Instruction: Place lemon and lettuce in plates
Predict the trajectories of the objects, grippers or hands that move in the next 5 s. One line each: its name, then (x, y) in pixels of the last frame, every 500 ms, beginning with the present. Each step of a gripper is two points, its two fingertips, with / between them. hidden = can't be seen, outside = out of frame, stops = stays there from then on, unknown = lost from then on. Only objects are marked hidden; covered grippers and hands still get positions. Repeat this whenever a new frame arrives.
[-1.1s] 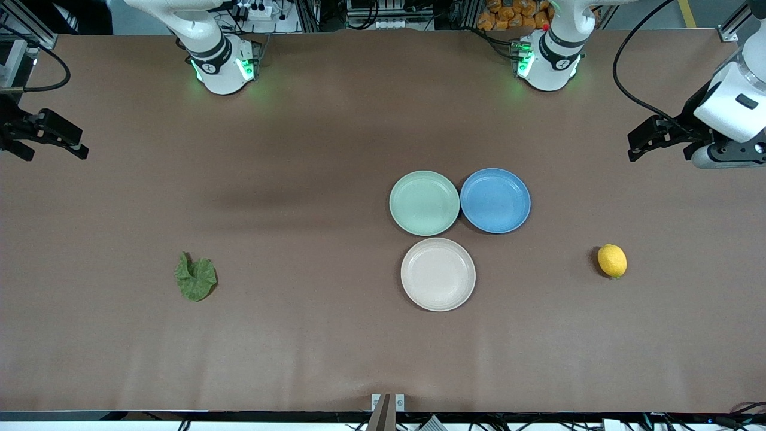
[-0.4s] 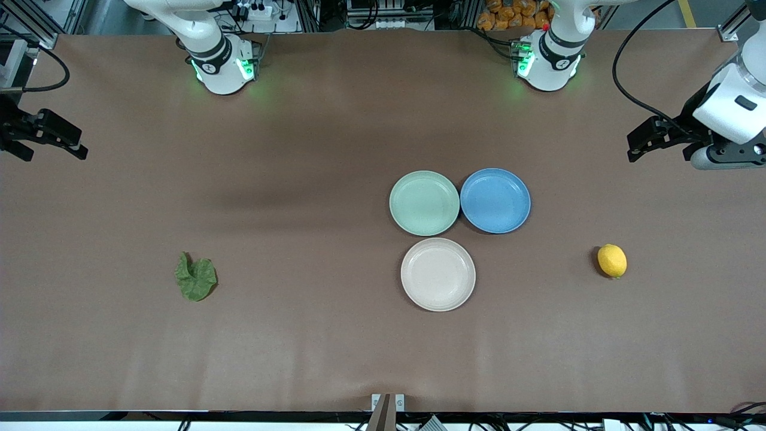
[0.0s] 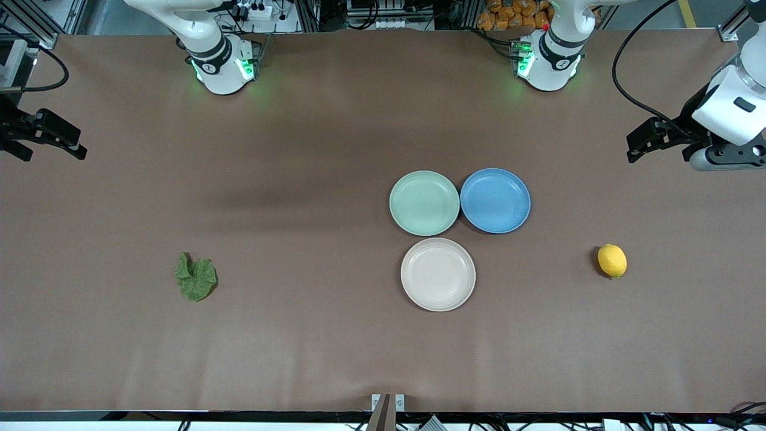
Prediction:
yellow lemon: (612, 261) (612, 261) (612, 261) (612, 261) (612, 261) (612, 261) (612, 261) (611, 261) (610, 263) (598, 271) (559, 278)
green lettuce leaf: (196, 278) (196, 278) (196, 278) (196, 278) (196, 278) (196, 278) (196, 278) (199, 280) (218, 283) (281, 270) (368, 234)
robot's left gripper: (631, 159)/(681, 158) (635, 159)/(686, 159) (630, 178)/(678, 178) (628, 222)/(670, 219) (626, 248)/(663, 243) (603, 263)/(636, 260) (603, 263)/(636, 260) (596, 264)/(629, 260) (598, 264)/(621, 262) (590, 278)/(613, 274) (548, 284)/(570, 277)
robot's right gripper: (33, 157)/(83, 156) (27, 152)/(78, 151) (14, 135)/(67, 134) (51, 161)/(98, 160) (132, 222)/(169, 220) (157, 255)/(190, 254) (168, 264)/(195, 264) (180, 270)/(196, 270) (199, 271)/(200, 271) (271, 259)/(272, 260) (359, 215)/(360, 216)

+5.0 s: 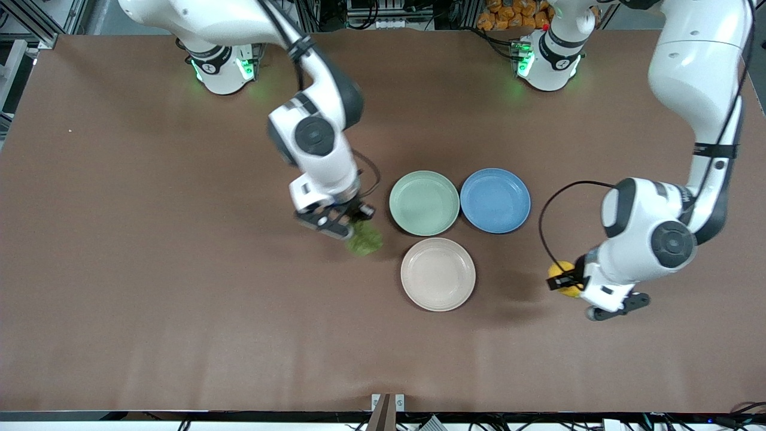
yellow lemon: (565, 279) (505, 271) (468, 276) (446, 283) stops
green lettuce leaf: (363, 237) (417, 203) (428, 196) stops
robot's left gripper: (553, 285)/(575, 278) (496, 278)/(518, 269) (457, 286)/(477, 276) (434, 283)/(457, 274) (452, 293)/(480, 279) (527, 304)/(553, 282) (579, 269)/(609, 251) (572, 216)/(605, 203) (577, 209)/(614, 198) (621, 171)/(669, 166) (635, 143)/(687, 141)
robot's right gripper: (352, 220)/(353, 221) (414, 184)/(415, 184) (423, 180)/(427, 181) (412, 187)/(438, 194) (361, 170)/(398, 179) (297, 136)/(337, 149) (189, 128)/(233, 137) (104, 133)/(150, 138) (51, 138)/(102, 144) (41, 146)/(92, 150) (39, 149)/(89, 153)

